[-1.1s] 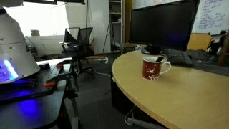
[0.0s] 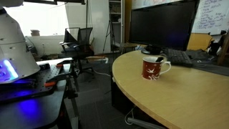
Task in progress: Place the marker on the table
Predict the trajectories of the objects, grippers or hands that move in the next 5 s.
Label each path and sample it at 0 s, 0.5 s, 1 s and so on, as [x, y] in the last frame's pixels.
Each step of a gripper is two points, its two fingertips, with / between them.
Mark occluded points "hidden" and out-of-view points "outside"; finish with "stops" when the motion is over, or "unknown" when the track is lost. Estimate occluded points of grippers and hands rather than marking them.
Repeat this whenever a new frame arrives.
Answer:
gripper: outside outside outside outside [124, 5]/[111, 11] [131, 20]/[114, 23] [136, 22]/[117, 25] [135, 25]/[118, 27] [139, 39]/[124, 41] [146, 47]/[132, 49] [155, 51]/[143, 52]

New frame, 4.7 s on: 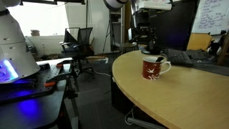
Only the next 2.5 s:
marker with black cap: [154, 66] [154, 66] [154, 66] [154, 66] [157, 61] [153, 45]
gripper: [151, 48]/[138, 50] [156, 54]/[145, 55] [158, 58]/[148, 59] [159, 62]/[151, 63] [161, 60]/[159, 60] [166, 33]/[163, 33]

